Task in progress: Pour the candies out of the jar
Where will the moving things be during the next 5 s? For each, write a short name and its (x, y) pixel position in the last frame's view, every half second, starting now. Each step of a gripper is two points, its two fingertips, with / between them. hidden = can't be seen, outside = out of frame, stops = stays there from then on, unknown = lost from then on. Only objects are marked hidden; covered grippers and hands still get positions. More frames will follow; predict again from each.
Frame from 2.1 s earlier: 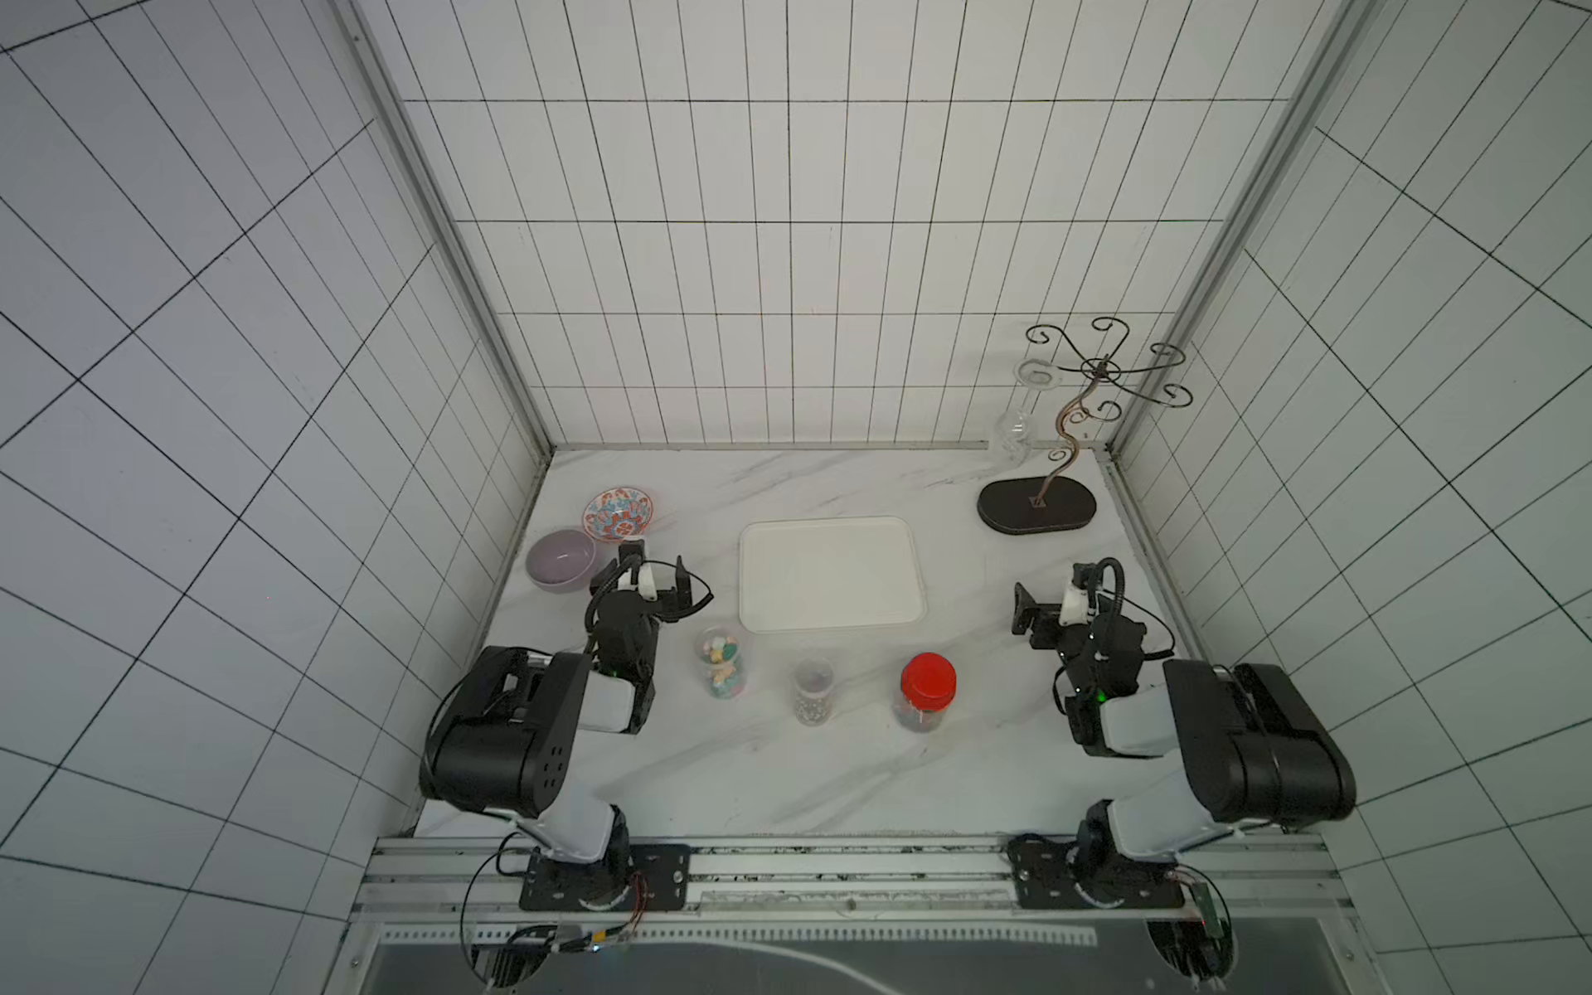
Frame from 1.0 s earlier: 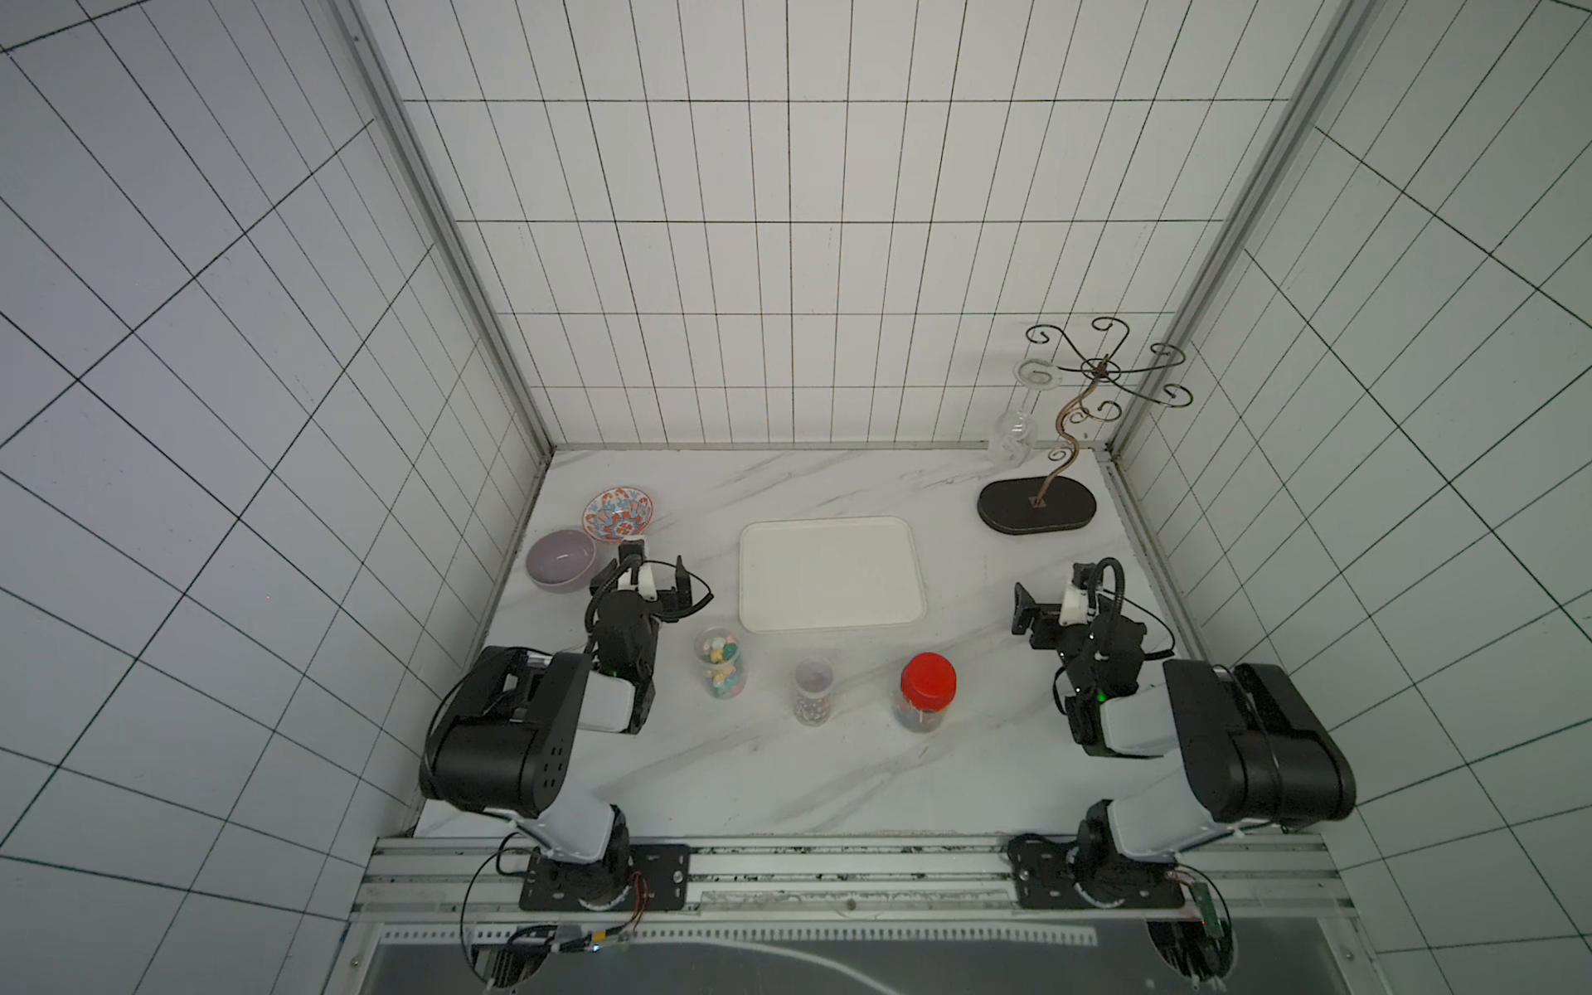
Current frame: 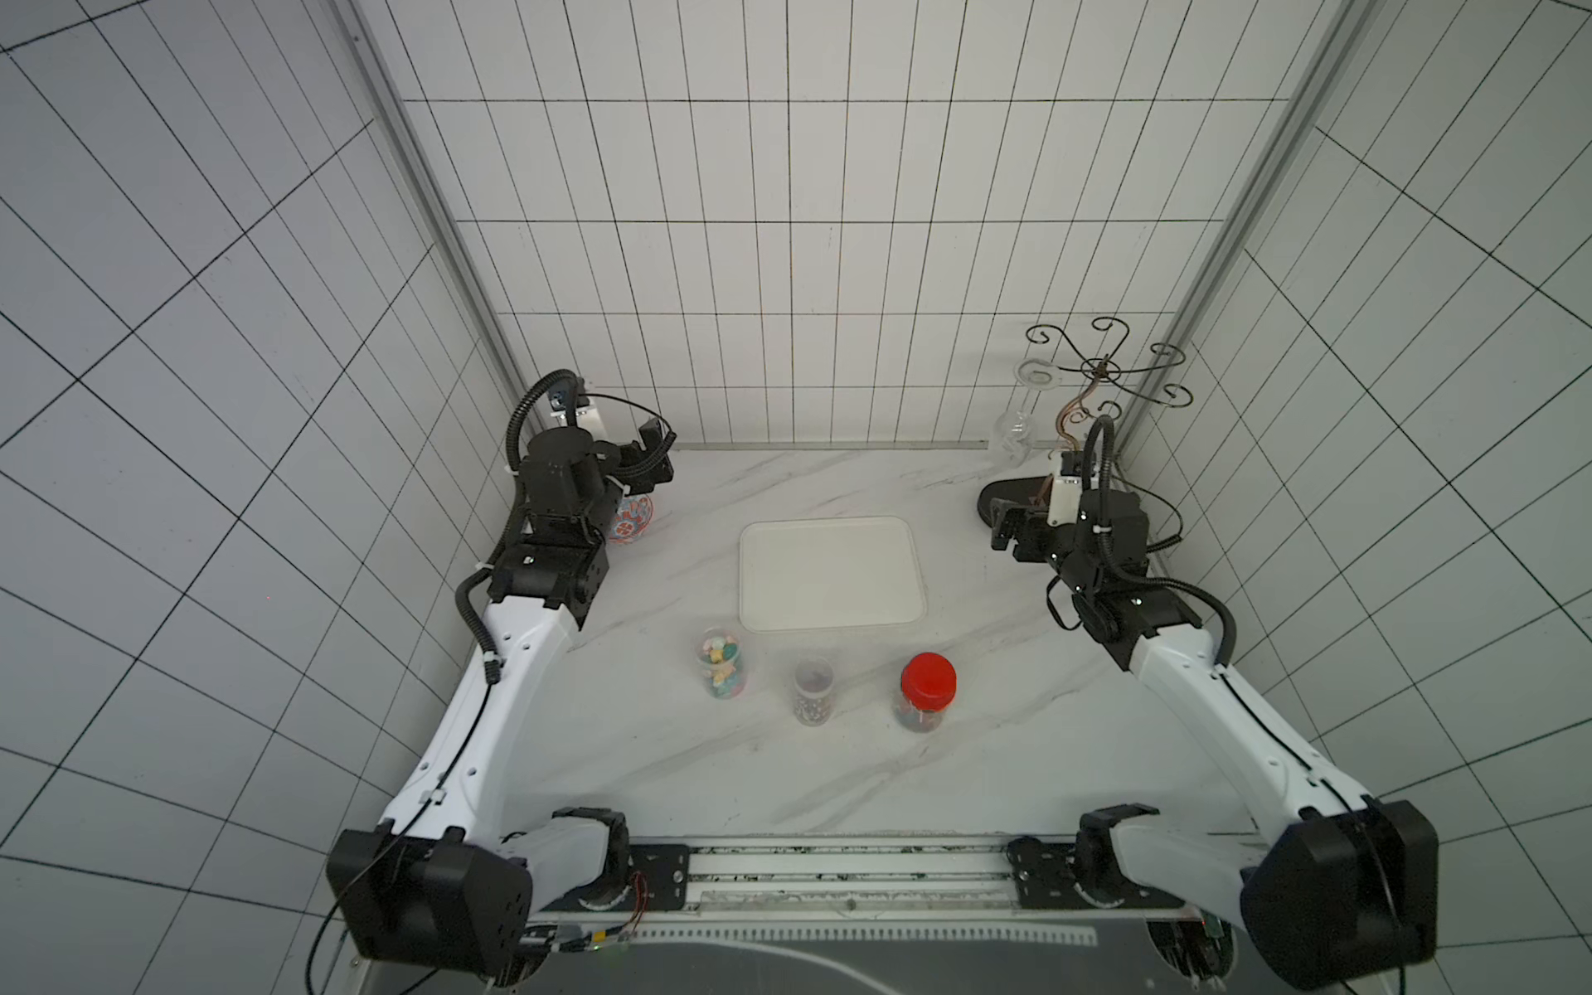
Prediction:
clear plastic jar: (923, 699) (923, 699) (923, 699) (923, 699) (923, 699) (923, 699) (908, 671) (883, 624) (858, 577) (833, 565) (810, 561)
red jar lid: (928, 679) (928, 679) (928, 679) (928, 679) (928, 679) (928, 679) (919, 650) (904, 601) (889, 552) (866, 536) (843, 531)
colorful lollipop candies: (920, 709) (920, 709) (920, 709) (920, 709) (920, 709) (920, 709) (904, 680) (878, 632) (851, 584) (826, 573) (803, 566)
robot's left gripper: (588, 438)/(657, 425) (636, 490)/(696, 483) (644, 495)/(702, 487) (647, 497)/(705, 489) (647, 498)/(705, 490) (648, 500)/(705, 492) (663, 500)/(718, 495) (716, 504)/(758, 516) (762, 517)/(785, 554) (796, 548)/(809, 591) (797, 550)/(809, 593)
robot's right gripper: (995, 503)/(1058, 506) (916, 613)/(978, 598) (915, 672)/(974, 655) (912, 679)/(964, 661) (907, 681)/(954, 663) (911, 685)/(952, 668) (917, 683)/(956, 665) (932, 604)/(971, 594) (885, 543)/(910, 538) (858, 530)/(875, 525) (833, 528)/(847, 525)

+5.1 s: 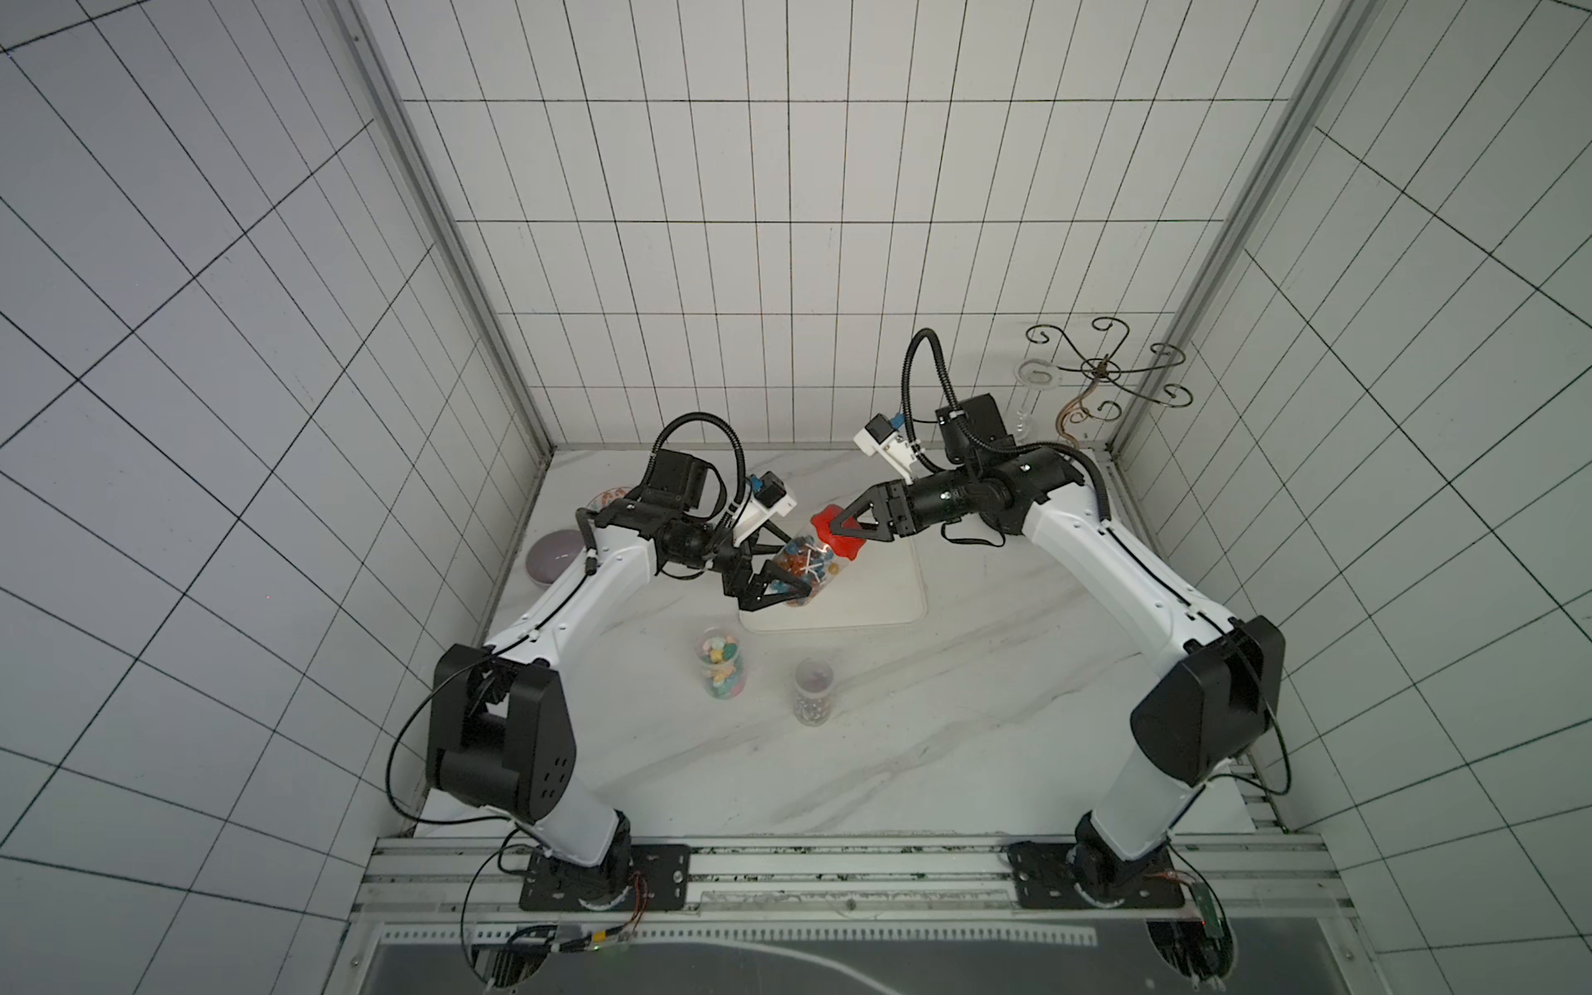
robot's left gripper: (798, 549)/(810, 591) (803, 550)/(812, 582) (792, 543)/(807, 579) (767, 536)/(792, 574) (767, 533)/(791, 575) (766, 530)/(791, 572) (767, 528)/(793, 570) (768, 532)/(794, 574) (774, 533)/(801, 574) (790, 545)/(809, 582) (796, 553)/(809, 589)
robot's right gripper: (831, 527)/(845, 523) (830, 521)/(844, 516) (830, 517)/(844, 512) (852, 483)/(875, 491) (848, 492)/(870, 512) (826, 510)/(844, 527) (823, 512)/(841, 527) (821, 517)/(835, 527) (825, 517)/(837, 520) (840, 536)/(845, 519) (851, 551)/(850, 524)

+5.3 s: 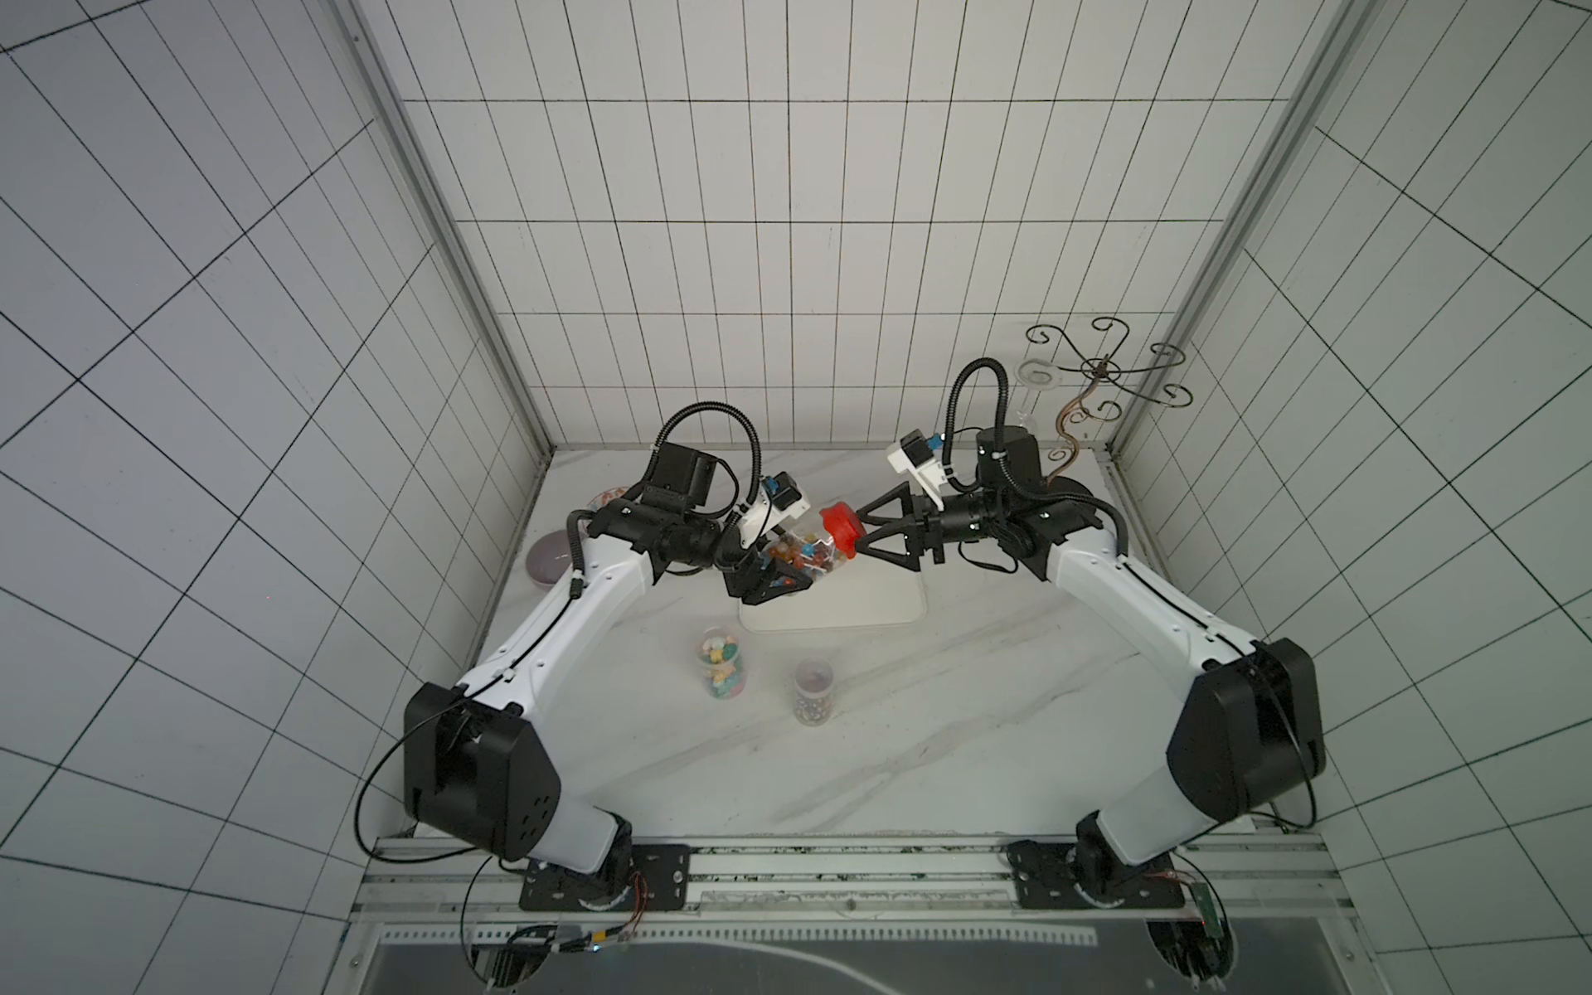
robot's right gripper: (855, 546)/(856, 518) (870, 492)/(885, 493) (849, 511)/(869, 530) (835, 518)/(853, 534) (828, 523)/(846, 540) (830, 521)/(843, 531) (849, 539)/(856, 528) (862, 564)/(861, 537) (862, 560)/(862, 531) (868, 530)/(877, 517) (858, 476)/(876, 491)

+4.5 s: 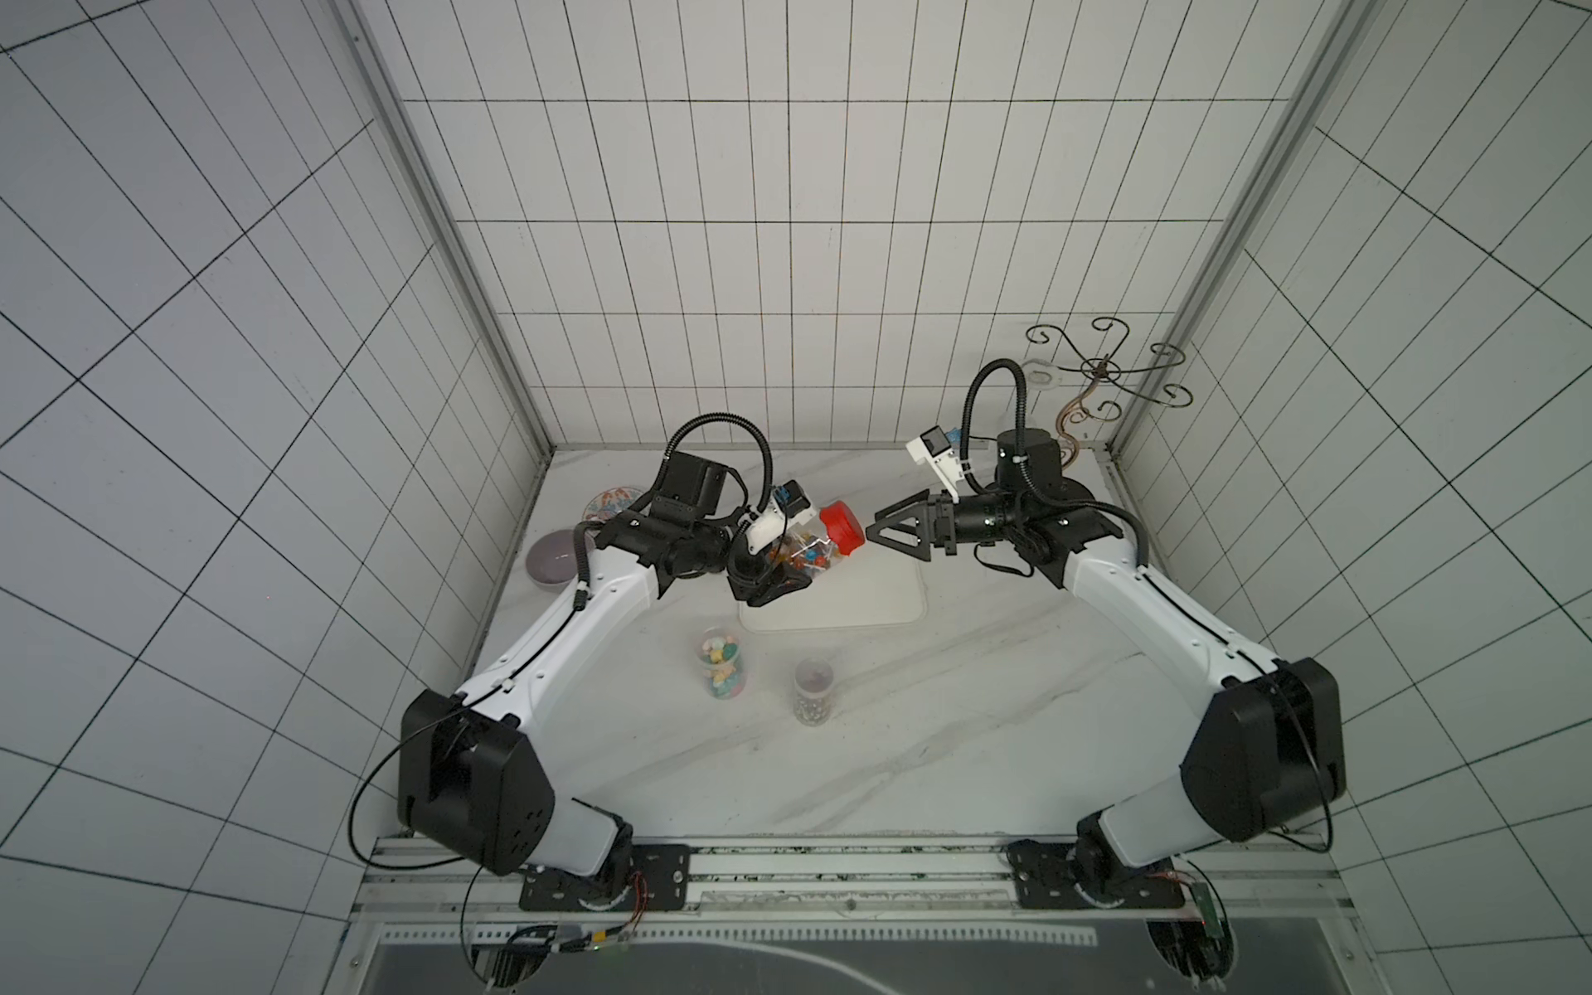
red jar lid: (843, 527) (835, 521) (833, 520) (834, 522) (841, 523) (852, 525) (864, 528) (883, 530) (902, 532) (945, 548) (975, 598)
robot's right gripper: (868, 530)/(877, 517) (858, 476)/(876, 491) (827, 514)/(853, 529) (825, 510)/(843, 520) (825, 503)/(838, 510) (841, 506)/(849, 501) (861, 527)/(857, 509) (882, 511)/(873, 494) (891, 524)/(898, 516) (937, 540)/(968, 541) (960, 590)/(996, 592)

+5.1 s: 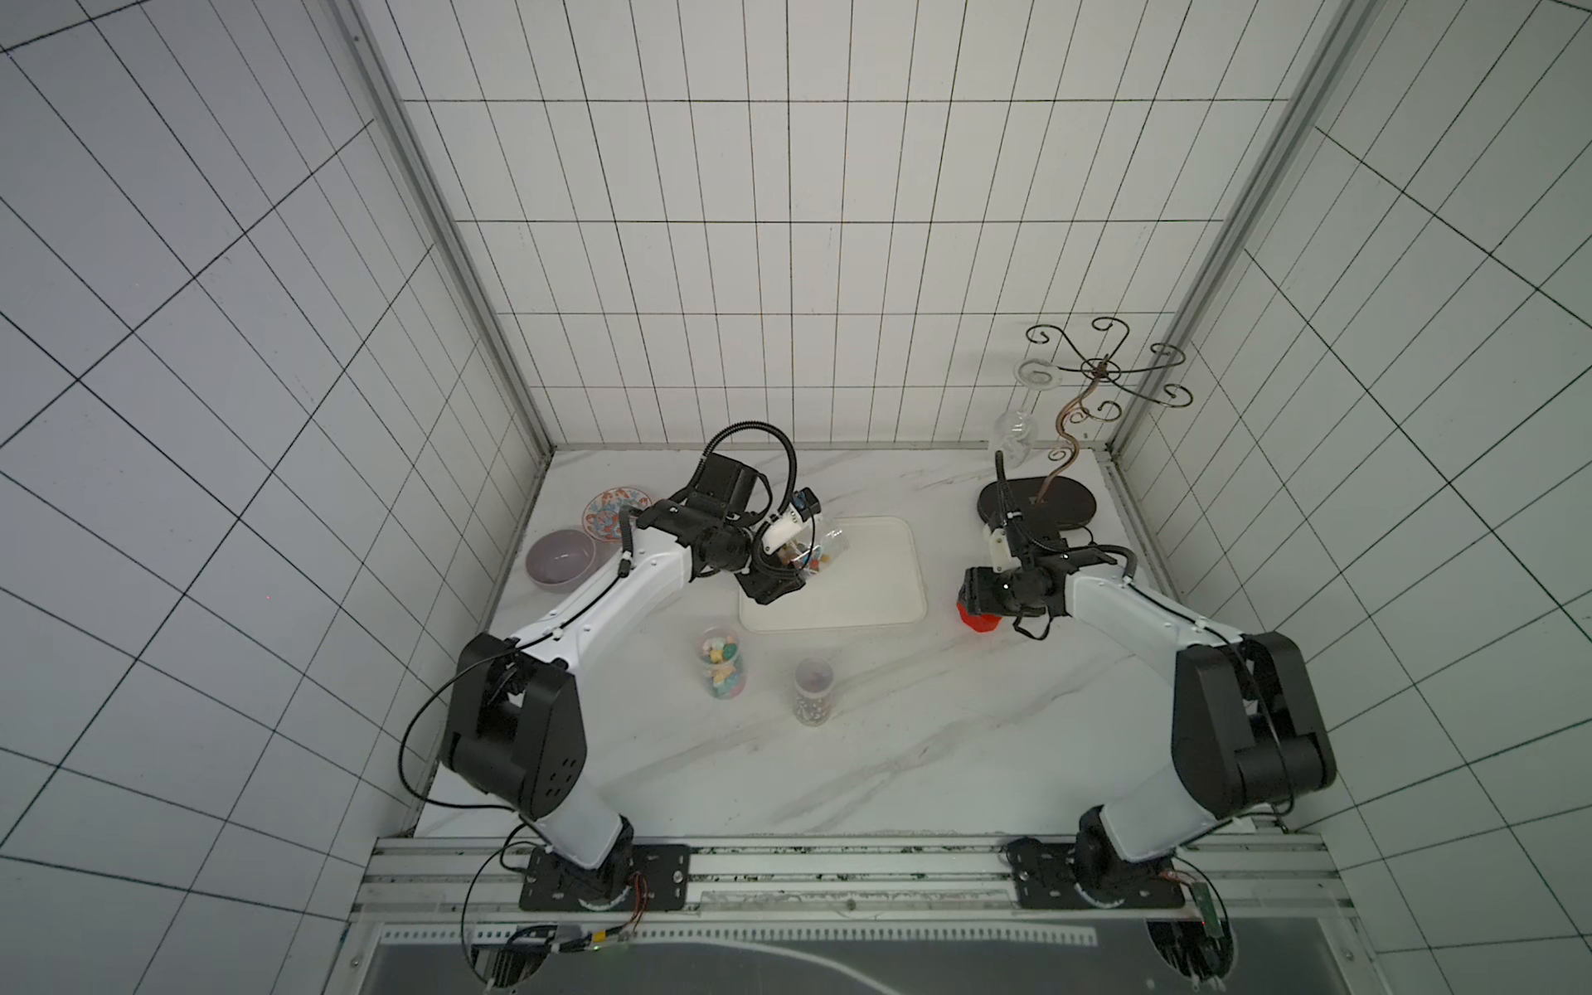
clear plastic jar: (808, 552) (812, 556) (813, 563) (811, 567) (799, 576) (792, 582) (782, 582) (774, 584) (771, 586) (769, 586) (784, 565)
colorful lollipop candies: (801, 557) (806, 561) (811, 568) (814, 573) (823, 577) (847, 577) (841, 577) stops
robot's left gripper: (779, 551)/(802, 585) (785, 556)/(807, 591) (788, 562)/(809, 596) (786, 566)/(807, 601) (788, 578)/(809, 612) (783, 567)/(805, 602) (768, 565)/(791, 600) (753, 570)/(776, 607) (744, 571)/(766, 609) (729, 575)/(751, 614) (745, 548)/(773, 584)
robot's right gripper: (963, 597)/(999, 599) (968, 603)/(1005, 605) (965, 593)/(1017, 597) (960, 585)/(1011, 590) (956, 583)/(1006, 588) (952, 582)/(1002, 586) (950, 584)/(999, 588) (949, 584)/(997, 588) (948, 584)/(996, 588) (946, 584)/(994, 589) (938, 574)/(980, 576)

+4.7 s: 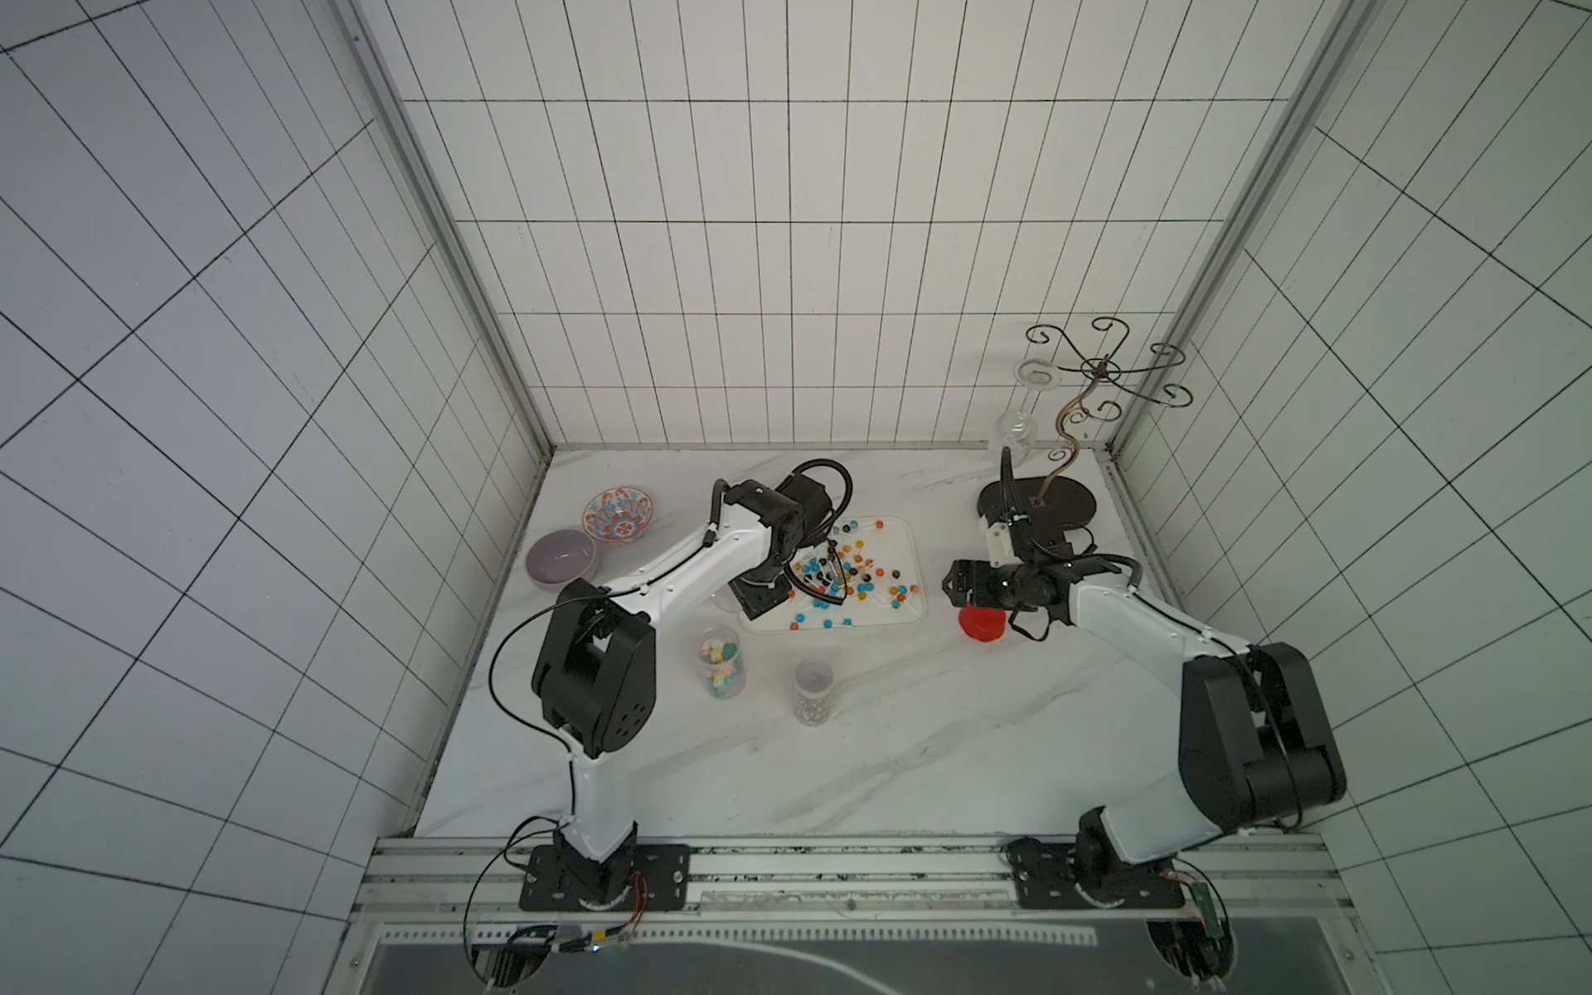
clear plastic jar: (769, 582) (794, 553) (811, 541) (816, 544) (816, 549) (816, 550) (814, 548) (813, 544) (816, 544) (884, 545) (997, 550)
robot's left gripper: (728, 569)/(751, 607) (760, 535)/(789, 569) (781, 535)/(799, 568) (792, 542)/(808, 575) (797, 547)/(812, 579) (798, 550)/(813, 583) (800, 551)/(814, 584) (798, 542)/(816, 583) (795, 537)/(816, 581) (767, 502)/(800, 545) (720, 471)/(770, 497)
robot's right gripper: (945, 585)/(992, 589) (937, 562)/(976, 561) (916, 520)/(942, 514) (875, 501)/(891, 495) (846, 532)/(857, 526) (840, 533)/(846, 530) (839, 524)/(839, 524) (837, 522)/(838, 522) (840, 519)/(841, 519) (883, 527)/(884, 527) (1011, 524)/(1013, 524)

